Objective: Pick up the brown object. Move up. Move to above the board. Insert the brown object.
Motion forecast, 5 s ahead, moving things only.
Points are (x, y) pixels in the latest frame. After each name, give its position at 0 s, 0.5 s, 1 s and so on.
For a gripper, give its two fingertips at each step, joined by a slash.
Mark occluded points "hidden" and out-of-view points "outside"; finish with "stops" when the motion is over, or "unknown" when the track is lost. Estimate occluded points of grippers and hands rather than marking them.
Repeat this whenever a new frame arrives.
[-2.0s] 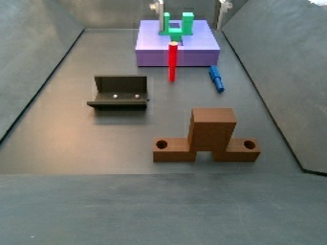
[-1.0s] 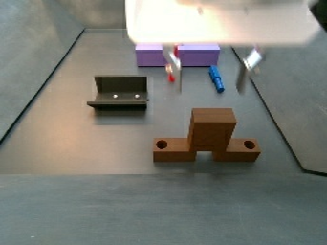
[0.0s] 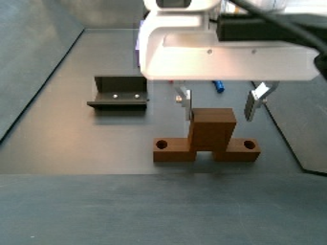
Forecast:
brown T-shaped block: (208, 137) (208, 137) (207, 137) (206, 136) (206, 135) (209, 133) (211, 121) (217, 93) (223, 65) (231, 0) hidden
gripper: (188, 116)/(244, 117) (181, 126)/(235, 127) (178, 128)/(230, 128) (179, 128)/(230, 127) (192, 126)/(215, 125) (198, 122)/(221, 122) (195, 123)/(218, 123) (193, 108)/(217, 109) (207, 41)/(239, 42) outside outside

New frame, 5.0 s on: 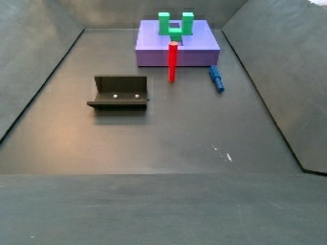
brown T-shaped block: hidden hidden hidden hidden hidden hidden (183, 0) (180, 1) (178, 5) (177, 11) (177, 17)

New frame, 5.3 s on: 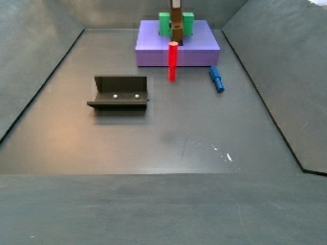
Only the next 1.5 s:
brown T-shaped block: (176, 21) (176, 24) (175, 26) (175, 28)
gripper: outside/(175, 3) (174, 6)/(175, 10) (172, 10)/(172, 15) (174, 13)/(174, 18)

